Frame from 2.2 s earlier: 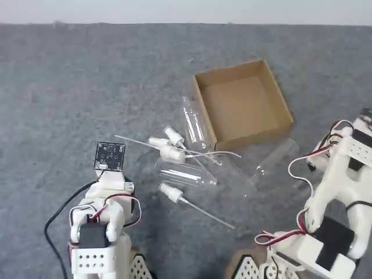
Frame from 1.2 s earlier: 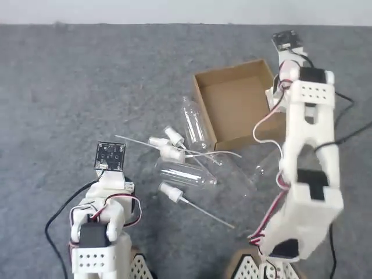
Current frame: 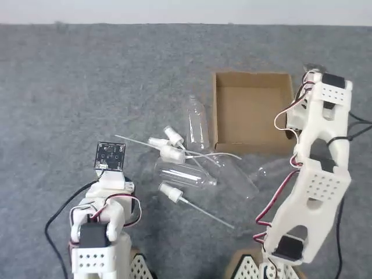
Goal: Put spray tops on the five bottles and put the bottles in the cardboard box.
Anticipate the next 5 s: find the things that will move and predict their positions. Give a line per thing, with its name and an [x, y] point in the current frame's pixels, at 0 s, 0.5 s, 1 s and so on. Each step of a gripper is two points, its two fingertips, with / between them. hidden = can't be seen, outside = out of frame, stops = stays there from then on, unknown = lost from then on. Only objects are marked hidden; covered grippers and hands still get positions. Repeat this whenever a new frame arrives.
left gripper: [115, 181]/[124, 181] [115, 181]/[124, 181] [115, 181]/[124, 181] [115, 181]/[124, 181] [115, 181]/[124, 181] [115, 181]/[124, 181] [116, 180]/[125, 181] [122, 183]/[130, 186] [145, 186]/[154, 197] [166, 184]/[178, 202] [165, 184]/[176, 201]
right gripper: [289, 137]/[297, 136] [294, 130]/[305, 130] [299, 123]/[313, 124] [309, 134]/[324, 136] [321, 167]/[336, 169] [318, 175]/[331, 176] [315, 177]/[332, 176] [319, 182]/[339, 179] [327, 192]/[346, 185] stops

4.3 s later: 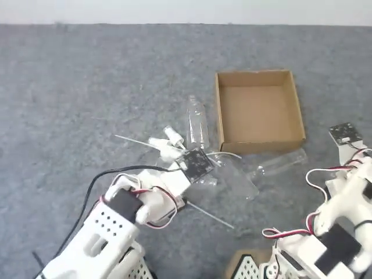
left gripper: [166, 184]/[178, 202] [165, 184]/[177, 201] [164, 184]/[175, 201] [163, 184]/[173, 201] [160, 184]/[171, 203] [162, 184]/[174, 204] [164, 184]/[176, 204] [163, 183]/[176, 204] [160, 178]/[173, 203] [138, 166]/[158, 185] [165, 174]/[184, 193]

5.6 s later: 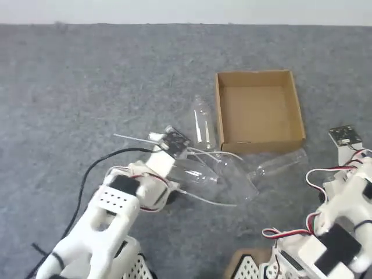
white spray top with tube: [186, 192] [158, 187] [129, 181] [130, 181] [128, 184] [124, 191] [127, 195] [129, 197] [128, 196] [126, 196] [118, 193]
left gripper: [160, 176]/[173, 198] [135, 169]/[151, 185] [109, 163]/[129, 173] [128, 152]/[148, 165] [131, 154]/[148, 165] [125, 155]/[139, 164] [123, 157]/[140, 166] [126, 162]/[143, 173] [129, 169]/[145, 180] [129, 171]/[146, 183] [118, 174]/[133, 183]

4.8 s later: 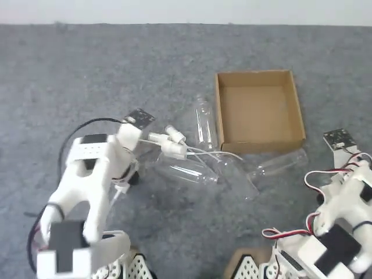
white spray top with tube: [118, 194] [117, 191] [113, 185] hidden hidden hidden hidden [123, 116] [109, 101] [95, 85] [106, 89]
left gripper: [119, 173]/[135, 182] [117, 176]/[131, 185] [119, 173]/[126, 178] [127, 164]/[137, 169] [133, 159]/[143, 163] [131, 150]/[142, 154] [124, 124]/[137, 127] [116, 99]/[133, 101] [93, 79]/[109, 75] [70, 59]/[85, 50] [84, 62]/[99, 54]
right gripper: [320, 198]/[340, 189] [320, 198]/[340, 189] [320, 198]/[340, 189] [324, 194]/[344, 186] [327, 188]/[347, 181] [320, 176]/[340, 169] [300, 158]/[321, 151] [279, 139]/[302, 133] [213, 154]/[236, 140] [148, 168]/[170, 148] [147, 168]/[170, 147]

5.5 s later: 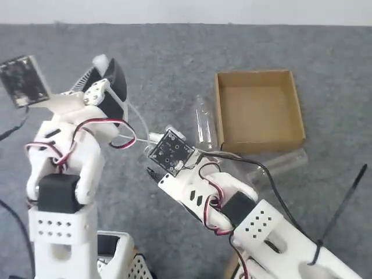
white spray top with tube: [118, 92] [132, 112] [144, 122] [156, 129] [164, 135] [168, 138] [169, 139] [162, 126] [155, 114] [161, 106] [199, 90]
clear plastic bottle: [169, 165] [172, 155] [176, 153] [179, 153] [181, 152] [181, 152] [180, 150] [174, 140] [168, 130] [172, 124] [206, 108]
left gripper: [98, 65]/[113, 58] [116, 91]/[131, 85] [128, 102]/[147, 98] [139, 110]/[163, 107] [143, 111]/[171, 111] [138, 105]/[166, 106] [134, 103]/[163, 106] [136, 115]/[166, 126] [139, 127]/[170, 147] [141, 134]/[174, 157] [139, 136]/[170, 148]
right gripper: [147, 168]/[170, 147] [153, 157]/[175, 138] [157, 155]/[178, 135] [160, 155]/[180, 133] [161, 155]/[182, 133] [161, 154]/[182, 134] [160, 151]/[181, 133] [154, 139]/[176, 123] [148, 128]/[171, 112] [150, 120]/[175, 106] [185, 101]/[210, 91]

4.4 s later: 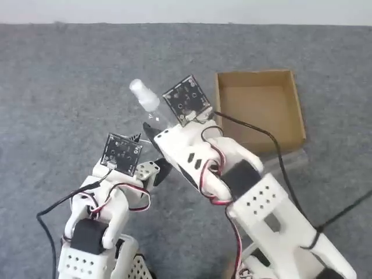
white spray top with tube: [153, 109] [190, 96] [235, 66] [236, 64] [237, 63] [237, 64] [237, 65] [237, 66] stops
clear plastic bottle: [166, 127] [198, 115] [237, 84] [237, 82] [238, 81] [237, 81] [236, 82] [236, 84] stops
left gripper: [141, 134]/[173, 159] [141, 137]/[178, 152] [131, 131]/[137, 133] stops
right gripper: [144, 123]/[169, 109] [175, 107]/[201, 95] [223, 79]/[246, 73] [224, 73]/[247, 69] [224, 67]/[248, 65] [224, 67]/[248, 66] [223, 69]/[247, 67] [223, 67]/[249, 65] [222, 63]/[253, 61] [241, 81]/[272, 80] [266, 105]/[293, 105]

